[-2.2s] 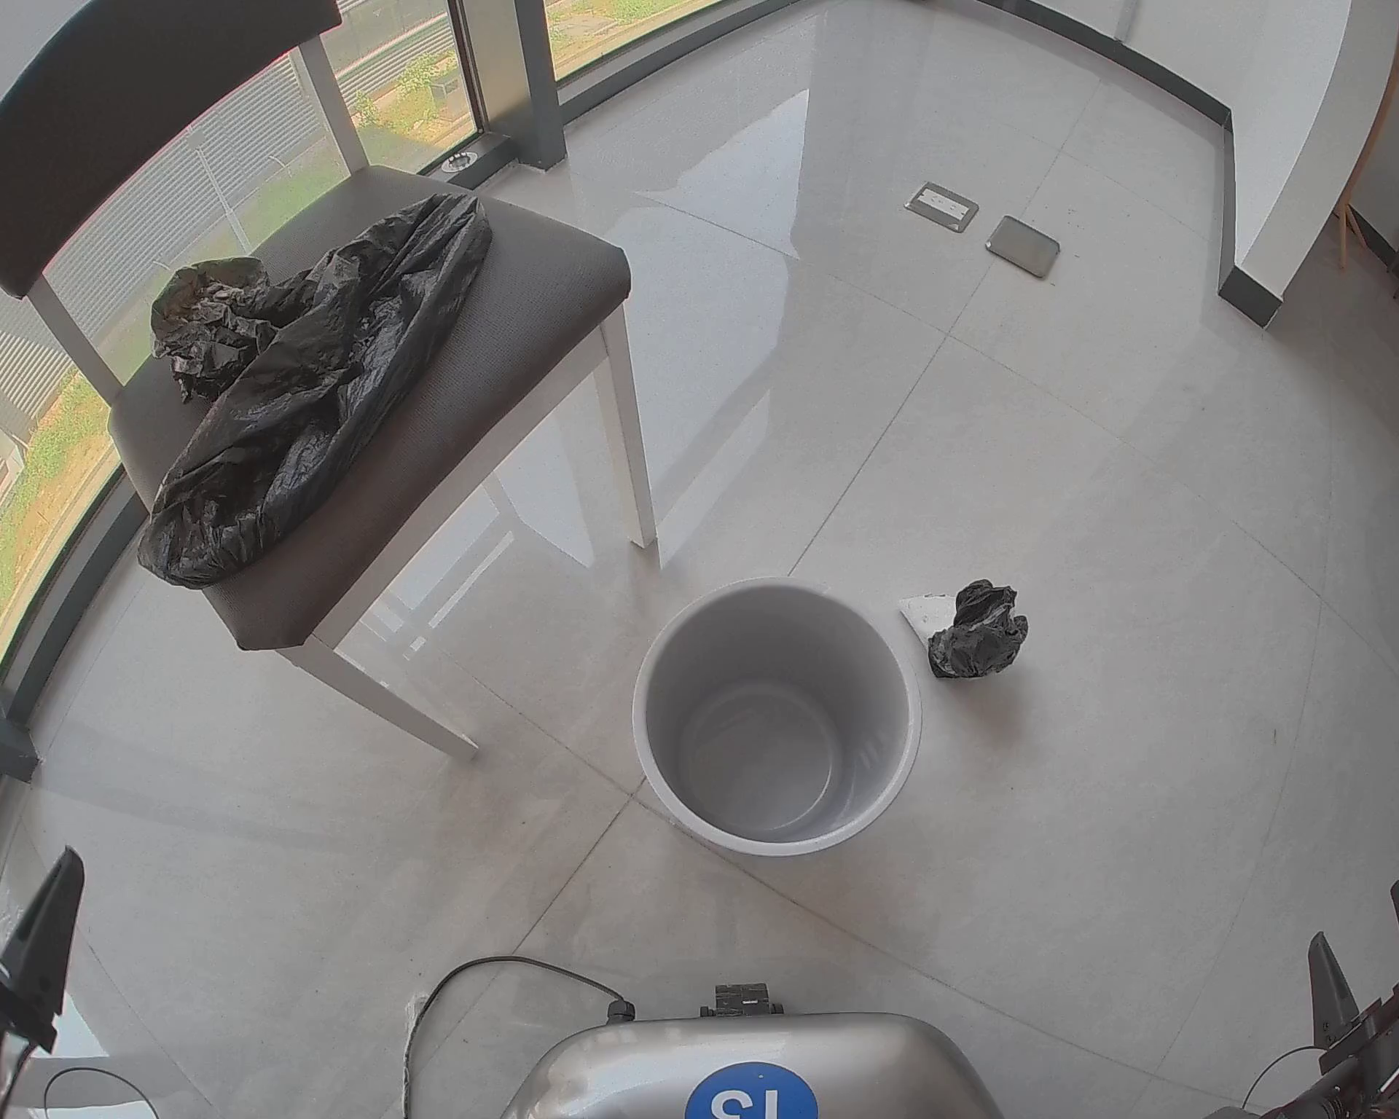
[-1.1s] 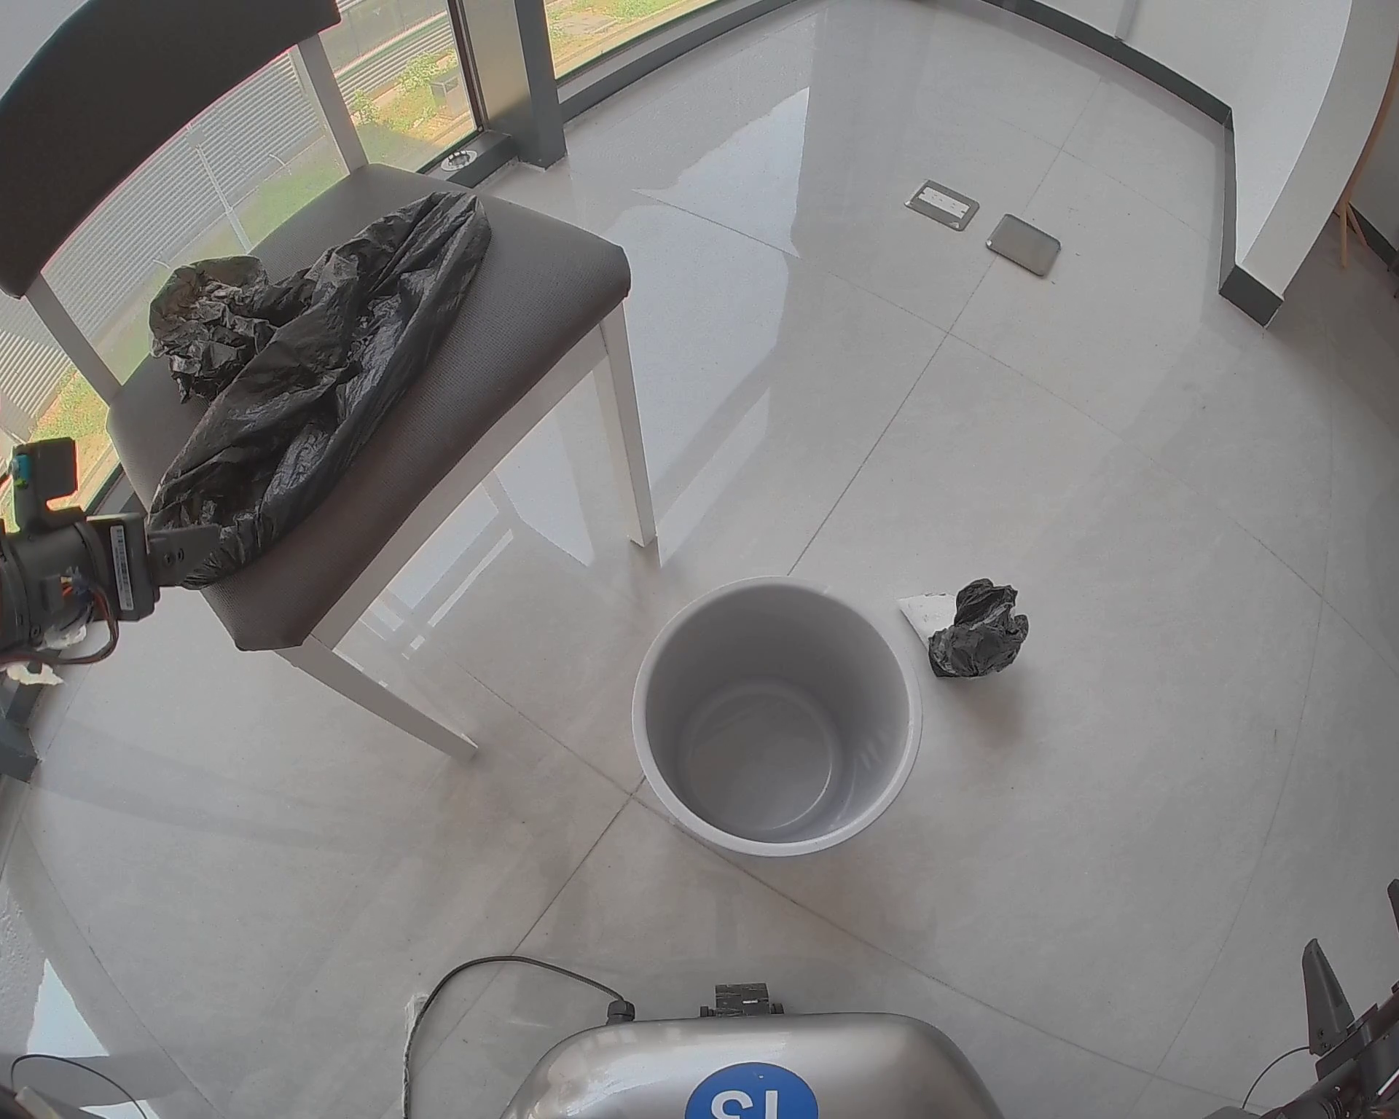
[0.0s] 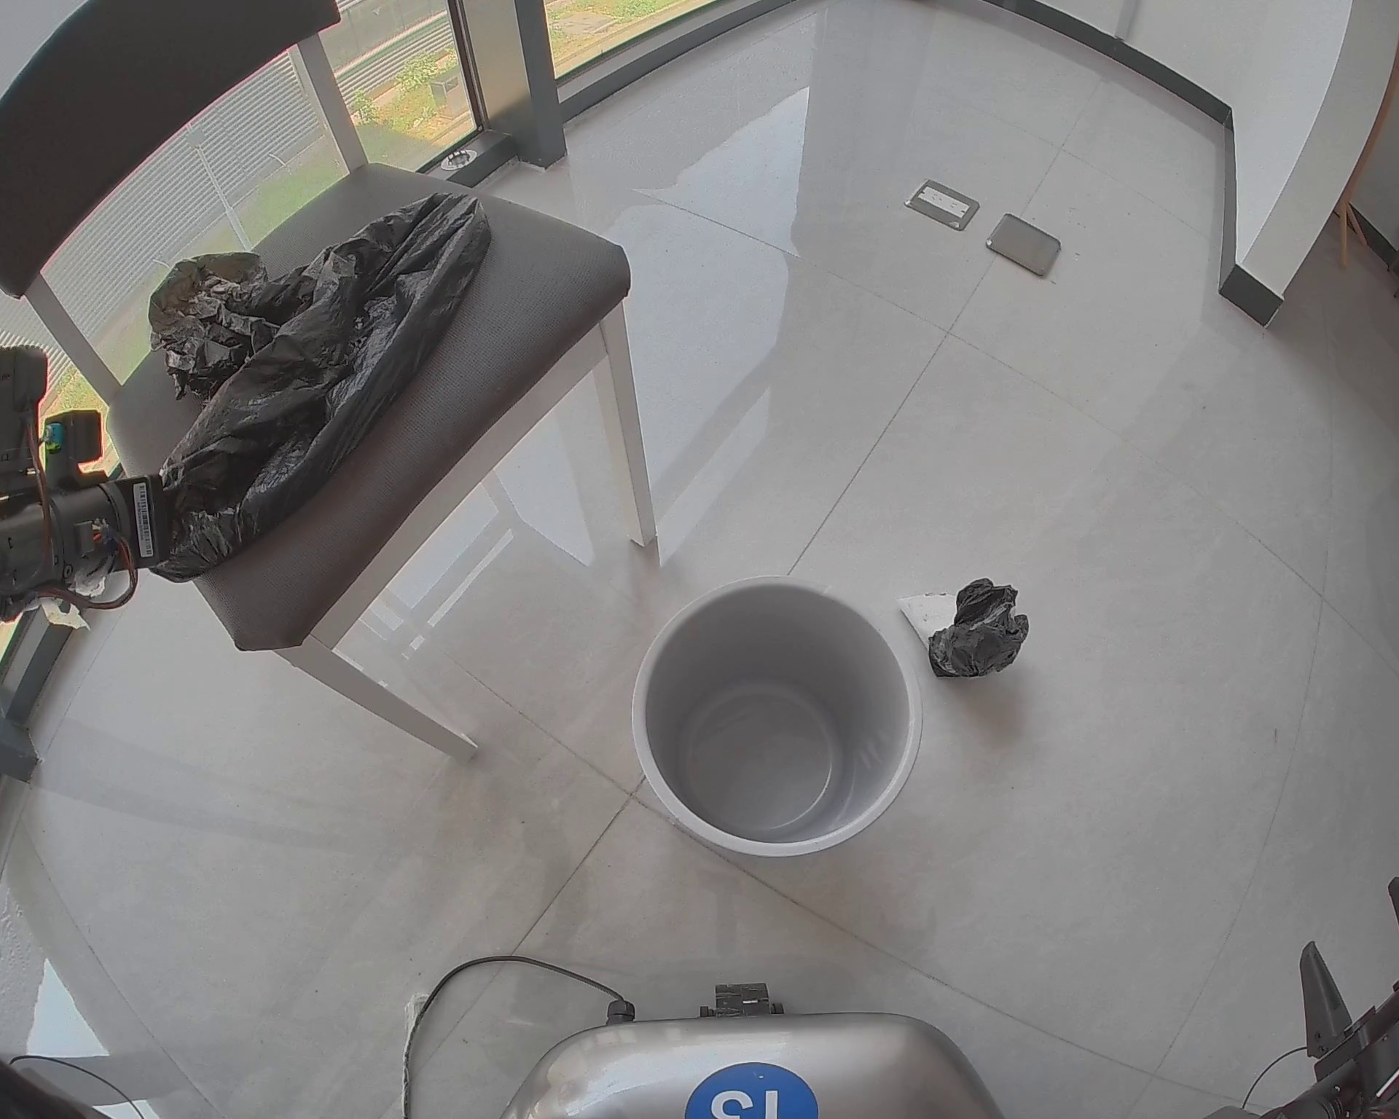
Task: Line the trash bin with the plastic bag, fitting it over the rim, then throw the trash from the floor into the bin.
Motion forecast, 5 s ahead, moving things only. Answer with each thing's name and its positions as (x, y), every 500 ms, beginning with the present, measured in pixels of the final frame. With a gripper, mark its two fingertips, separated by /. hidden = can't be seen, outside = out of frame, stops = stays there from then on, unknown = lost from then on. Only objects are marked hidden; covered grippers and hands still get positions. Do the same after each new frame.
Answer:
black plastic bag: (308, 367) (317, 366) (331, 360) (380, 351) (495, 336) (627, 405) (703, 473) (777, 480) (790, 571) (847, 620) (880, 681)
robot's left gripper: (162, 509)/(167, 508) (196, 532)/(200, 532) (214, 488)/(219, 488) (296, 431)/(301, 430) (510, 366)/(517, 365) (644, 383)/(654, 383) (762, 292)/(774, 291) (986, 334)/(1002, 334) (1030, 309)/(1047, 308) (1091, 536)/(1108, 544) (1092, 551)/(1105, 563)
robot's right gripper: (1315, 942)/(1393, 884) (1315, 942)/(1393, 884) (1316, 940)/(1392, 886) (1341, 920)/outside (1336, 890)/(1382, 843) (1288, 830)/(1342, 788) (1255, 808)/(1317, 765) (1240, 757)/(1306, 729) (1216, 735)/(1276, 720) (1179, 654)/(1241, 662) (1160, 681)/(1210, 683)

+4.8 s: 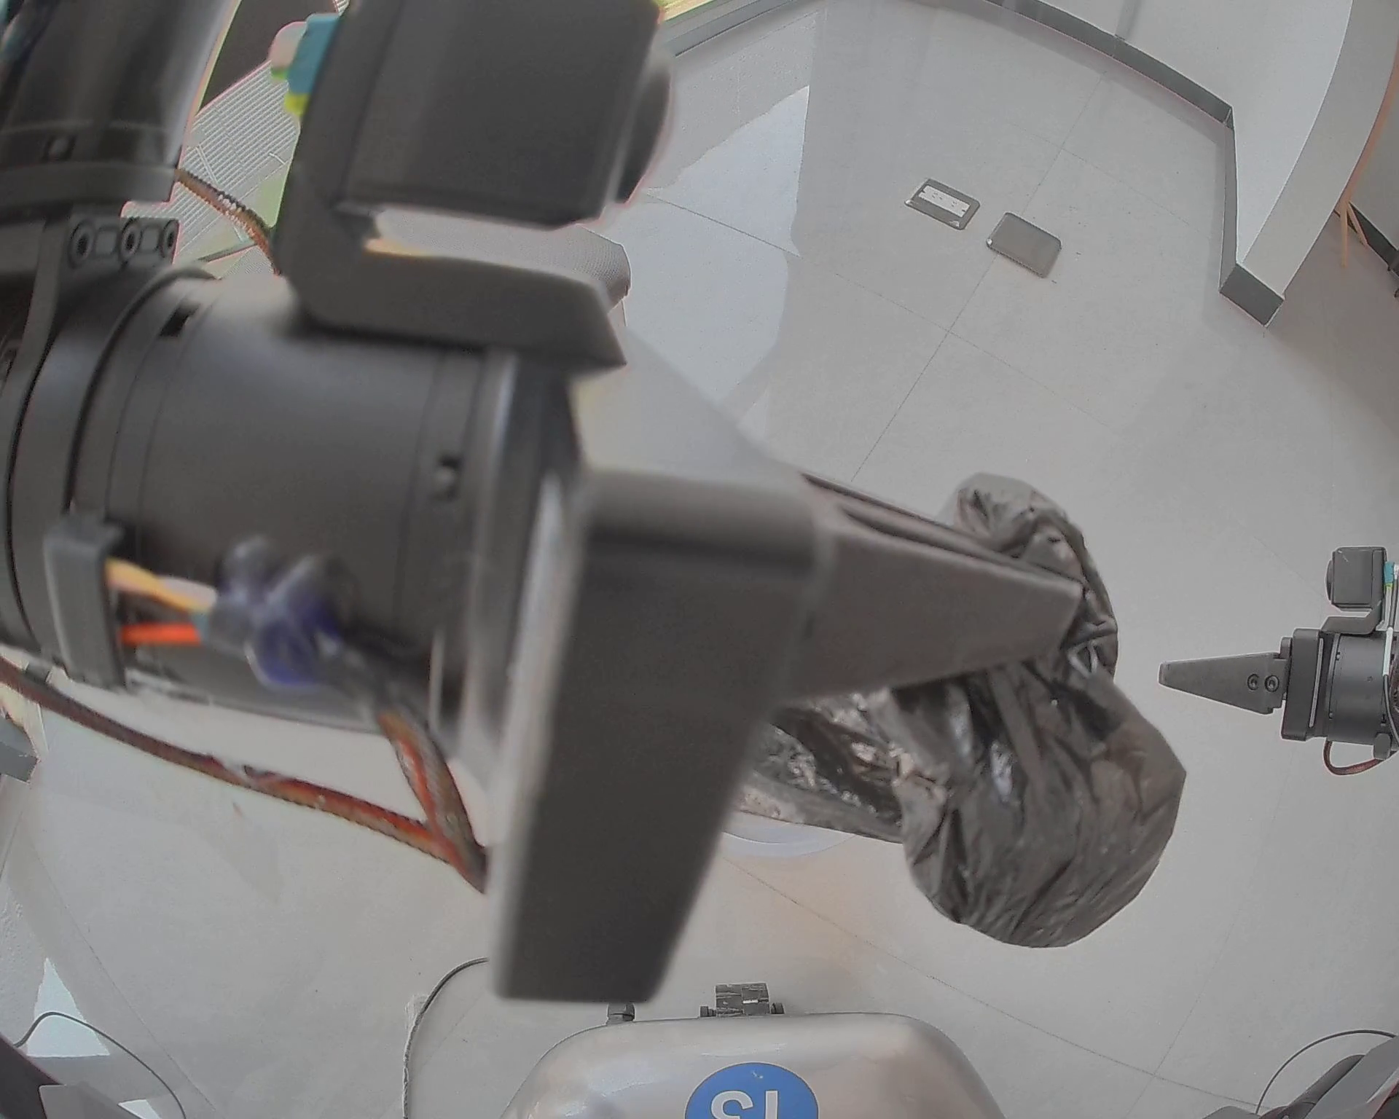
black plastic bag: (896, 710) (855, 638) (885, 638) (898, 599) (902, 567) (890, 548) (871, 536) (885, 579) (906, 636) (927, 693) (928, 659)
robot's left gripper: (1069, 608)/(1083, 619) (1134, 522)/(1147, 535) (1166, 500)/(1178, 513) (1283, 431)/(1297, 444) (1296, 326)/(1311, 337) (1295, 256)/(1310, 264) (1280, 290)/(1293, 298) (1269, 308)/(1281, 316) (1033, 357)/(1042, 359) (928, 442)/(936, 443) (848, 407)/(855, 408)
robot's right gripper: (1166, 672)/(1219, 676) (1148, 704)/(1183, 712) (1131, 706)/(1158, 717) (1103, 645)/(1118, 685) (1042, 676)/(1057, 719) (957, 689)/(981, 725) (916, 666)/(944, 703) (932, 694)/(933, 695) (1017, 719)/(1018, 720) (1120, 765)/(1121, 764) (1143, 713)/(1145, 713)

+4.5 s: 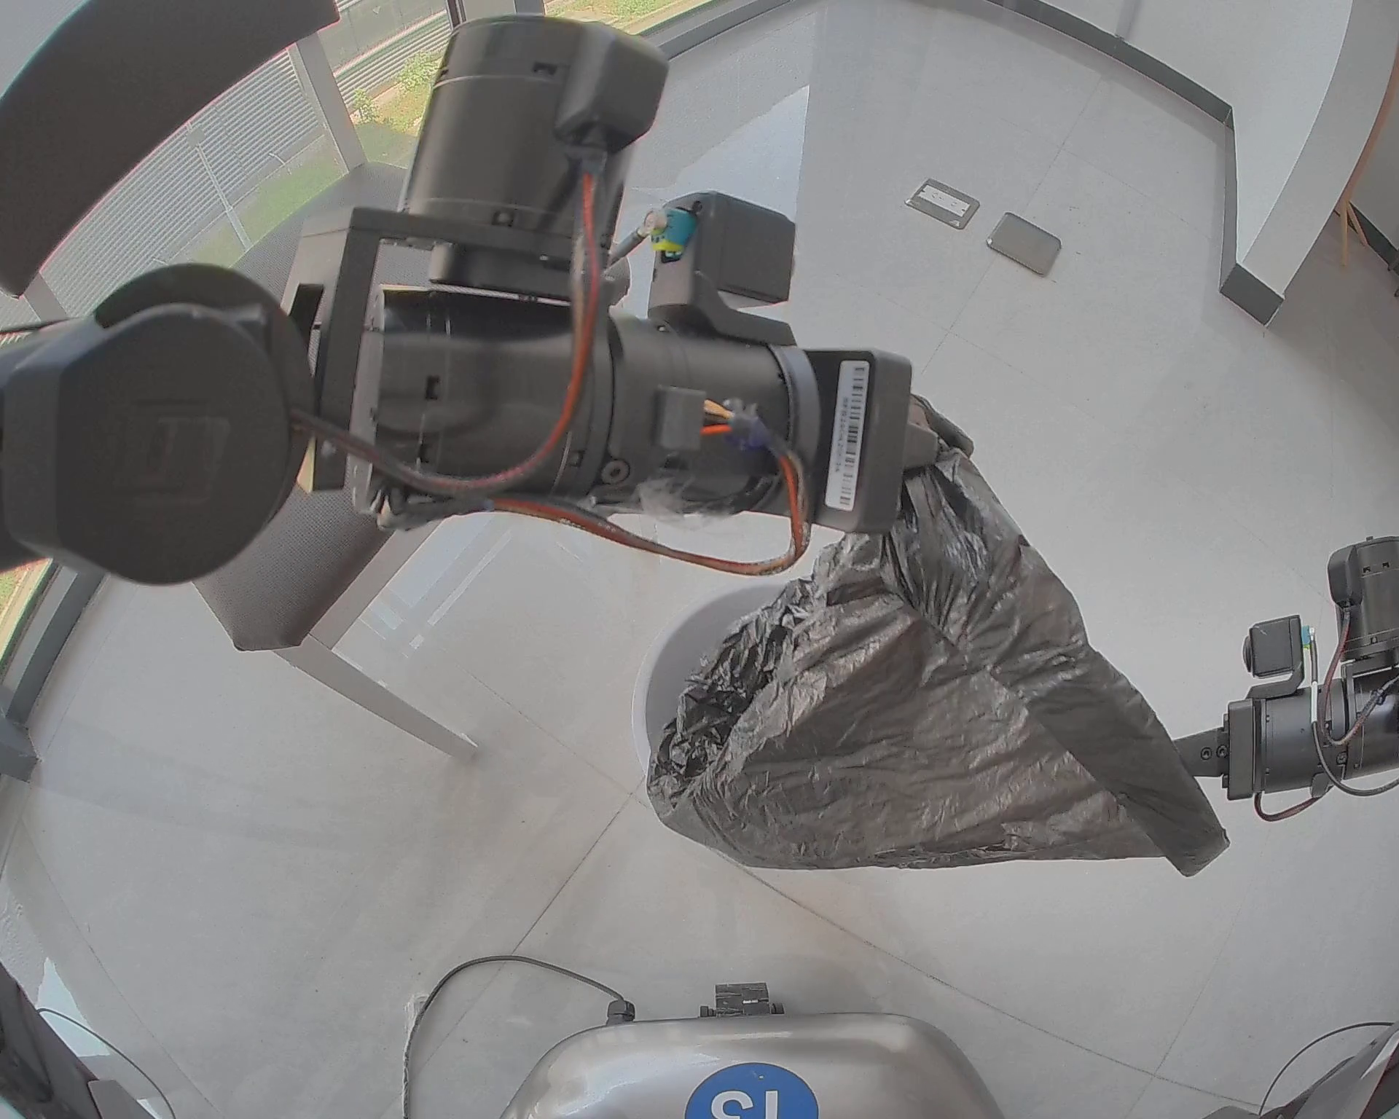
black plastic bag: (927, 693) (928, 659) (929, 625) (918, 645) (868, 658) (855, 653) (836, 656) (819, 660) (806, 668) (793, 677) (783, 684)
robot's left gripper: (928, 442)/(936, 443) (848, 407)/(855, 408) (821, 439)/(827, 440) (775, 521)/(780, 522) (715, 581)/(720, 581) (713, 600)/(717, 601) (673, 623)/(677, 624) (701, 580)/(705, 580) (652, 651)/(656, 652) (577, 654)/(664, 682) (565, 605)/(664, 651)
robot's right gripper: (1120, 765)/(1121, 764) (1143, 713)/(1145, 713) (1137, 681)/(1139, 680) (1081, 681)/(1083, 680) (1003, 680)/(1005, 679) (977, 636)/(979, 635) (937, 673)/(940, 672) (946, 665)/(999, 642) (963, 637)/(1016, 609) (941, 656)/(994, 620) (876, 712)/(922, 642)

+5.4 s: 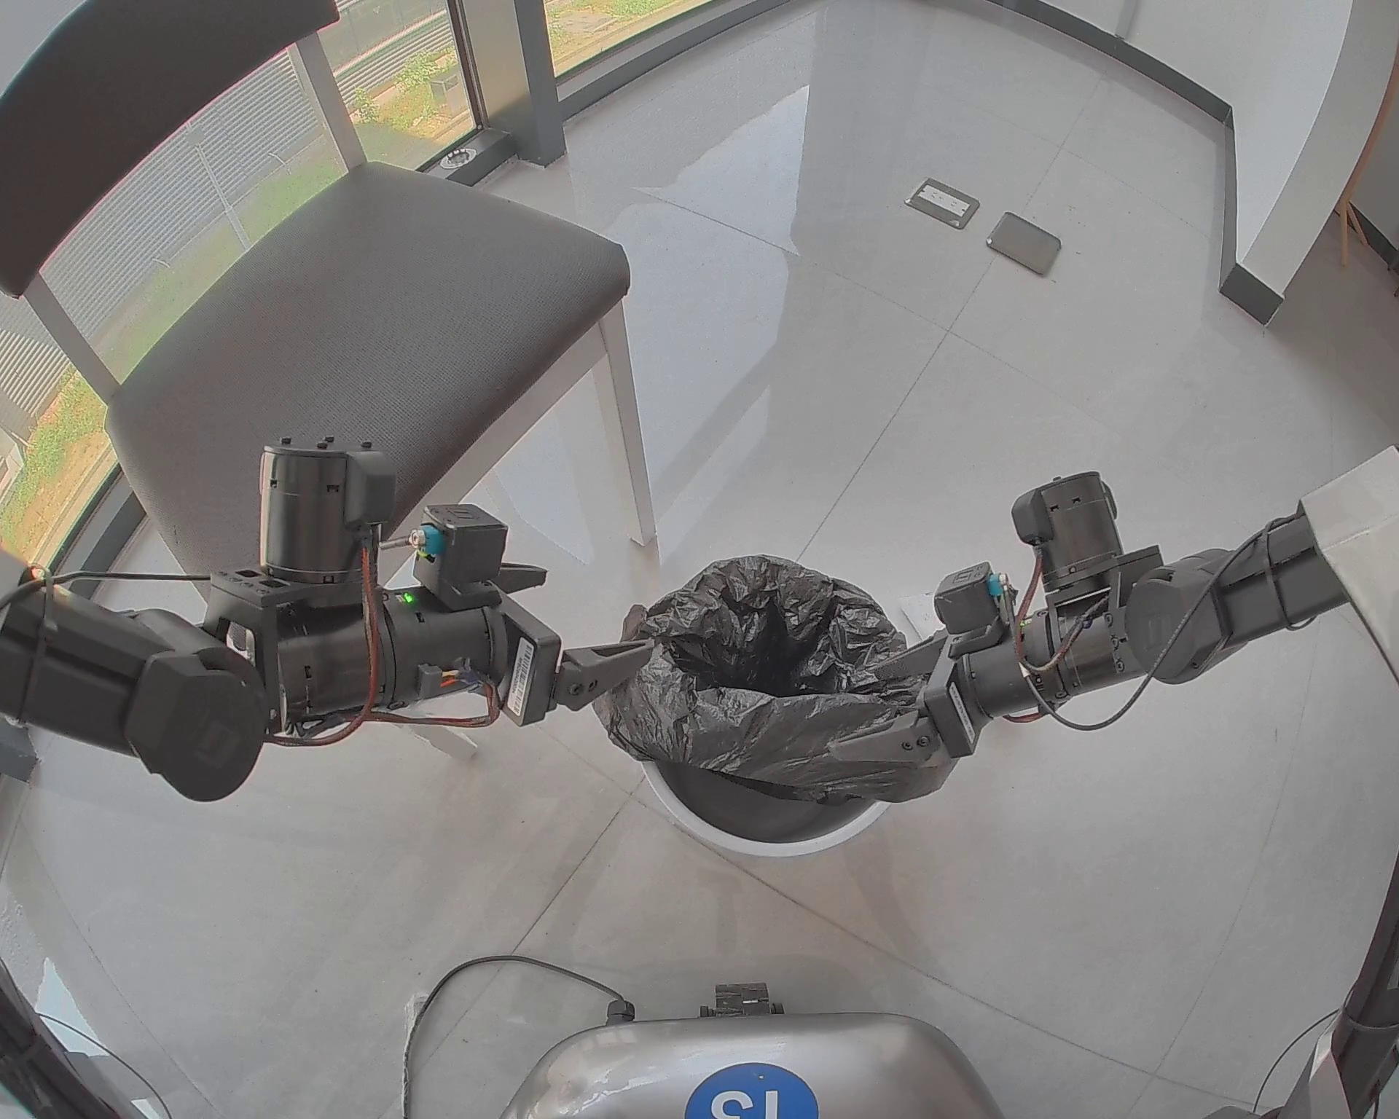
black plastic bag: (783, 684) (783, 684) (765, 697) (761, 717) (759, 732) (763, 719) stops
robot's left gripper: (547, 577)/(647, 652) (532, 574)/(634, 655) (541, 572)/(643, 653) (554, 557)/(656, 635) (559, 556)/(661, 633) (560, 553)/(662, 629) (557, 544)/(663, 612) (556, 528)/(674, 594) (553, 524)/(671, 591) (533, 503)/(647, 570) (526, 477)/(644, 538)
robot's right gripper: (835, 747)/(878, 677) (809, 753)/(840, 704) (779, 758)/(781, 755) (729, 848)/(731, 845) (687, 894)/(688, 890) (676, 913)/(686, 886) (730, 875)/(779, 778) (985, 736)/(1045, 655) (1058, 698)/(1116, 637) (1016, 669)/(1072, 613) (971, 646)/(1025, 592)

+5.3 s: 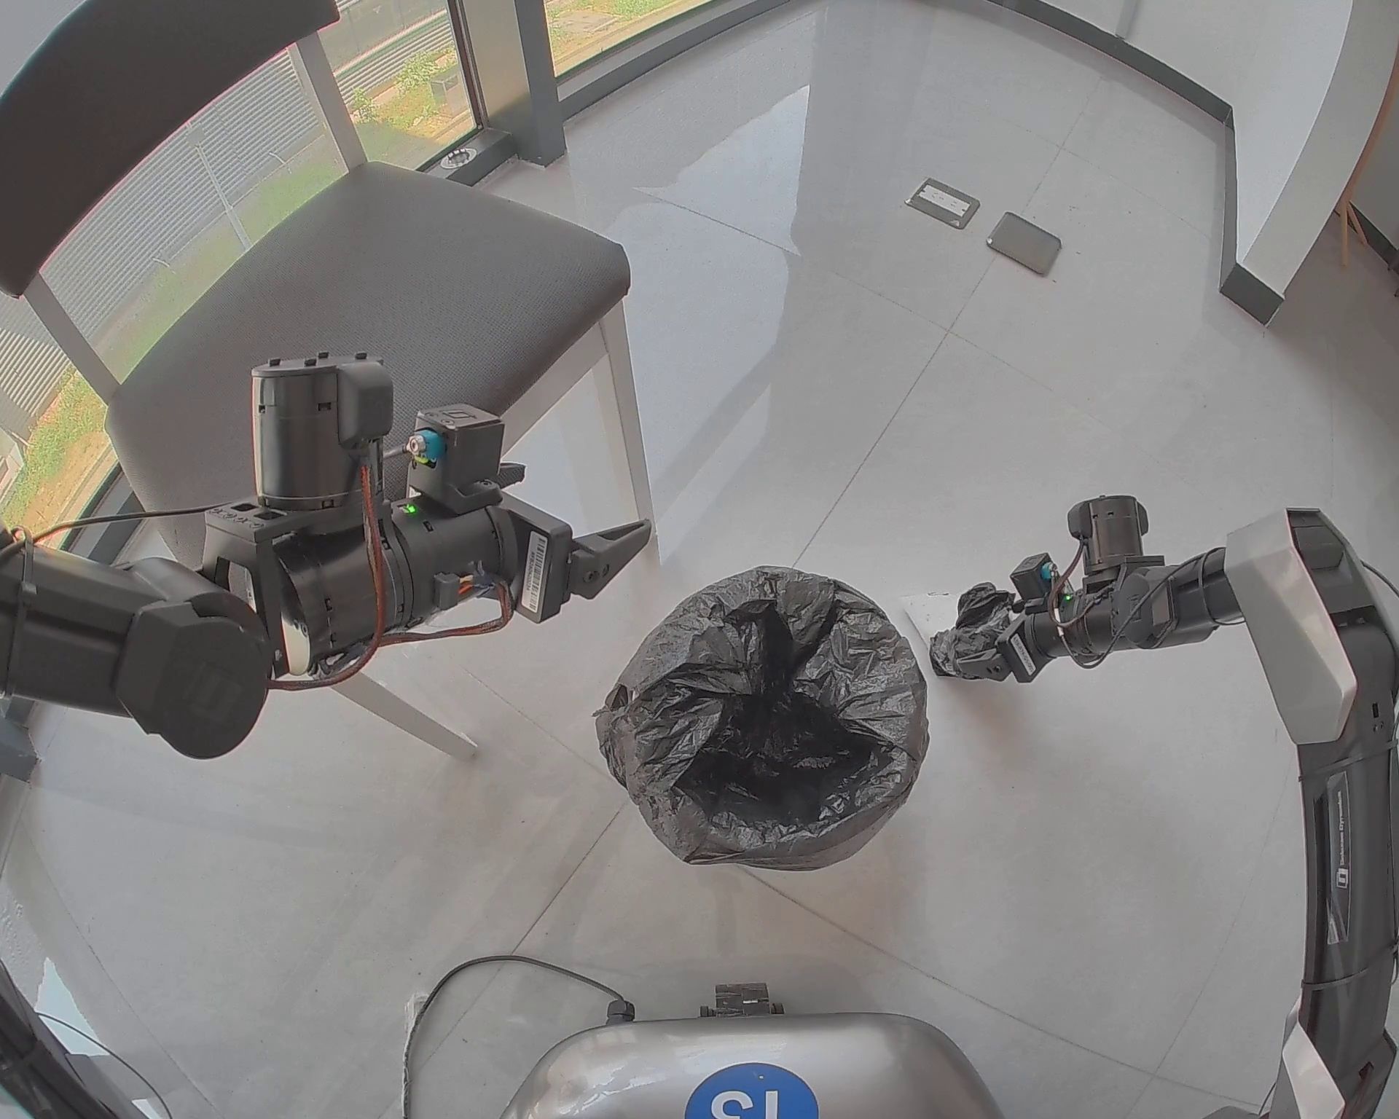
crumpled black and white trash: (968, 629) (977, 626) (1002, 610) (1066, 589) (1088, 627) (1017, 741) (965, 724) (870, 714) (794, 714) (780, 730) (787, 753)
robot's left gripper: (526, 472)/(645, 531) (520, 477)/(639, 533) (510, 512)/(627, 571) (484, 563)/(597, 625) (458, 626)/(569, 688) (460, 655)/(570, 721) (507, 626)/(619, 695) (487, 604)/(604, 673) (423, 583)/(542, 649) (402, 584)/(521, 650) (361, 621)/(478, 685)
robot's right gripper: (963, 663)/(1013, 613) (997, 628)/(999, 625) (1025, 607)/(1028, 604) (1113, 565)/(1115, 561) (1154, 650)/(1157, 644) (1084, 781)/(1086, 773) (1032, 735)/(1034, 728) (893, 703)/(895, 696) (832, 698)/(834, 693) (807, 752)/(849, 649) (907, 694)/(970, 607)

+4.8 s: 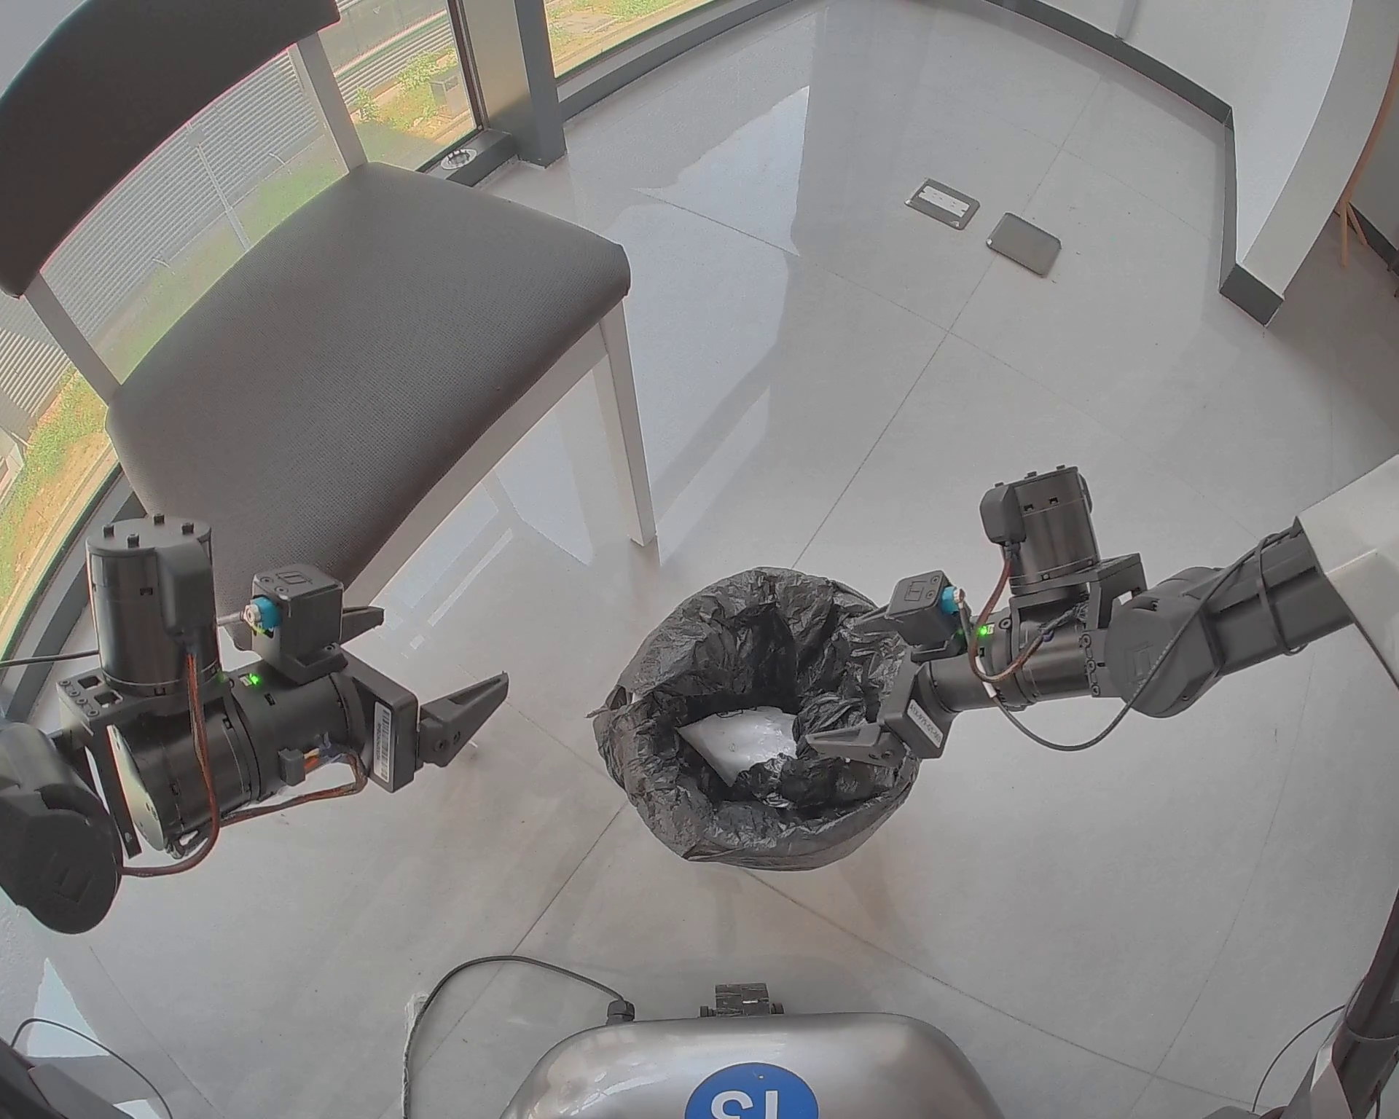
robot's left gripper: (385, 616)/(502, 686) (301, 571)/(419, 613) (128, 551)/(240, 584) outside outside outside outside outside outside (50, 910)/(149, 974) (59, 920)/(160, 981)
robot's right gripper: (813, 736)/(860, 632) (1029, 654)/(1109, 606) (1226, 586)/(1301, 561) (1380, 714)/outside (1383, 907)/outside (1350, 963)/outside (1333, 940)/outside (1325, 935)/outside stops

